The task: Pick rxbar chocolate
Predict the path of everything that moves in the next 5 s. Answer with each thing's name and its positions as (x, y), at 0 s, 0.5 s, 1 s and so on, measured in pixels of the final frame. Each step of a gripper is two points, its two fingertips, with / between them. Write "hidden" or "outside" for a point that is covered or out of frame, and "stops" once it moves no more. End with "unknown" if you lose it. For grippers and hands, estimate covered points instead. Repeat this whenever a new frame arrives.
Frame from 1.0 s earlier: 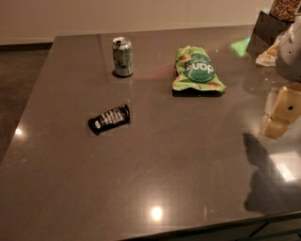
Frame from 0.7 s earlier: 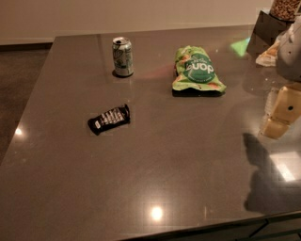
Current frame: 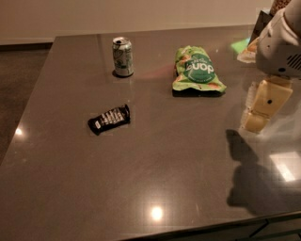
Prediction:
robot gripper with tan fingers: (250, 133)/(239, 58) (217, 131)/(206, 62) (184, 130)/(173, 66) (156, 130)/(146, 71) (142, 134)/(132, 79) (130, 137)/(121, 84) (123, 137)/(116, 91) (119, 134)/(113, 99) (114, 131)/(111, 107) (114, 128)/(113, 118) (116, 126)/(115, 119)

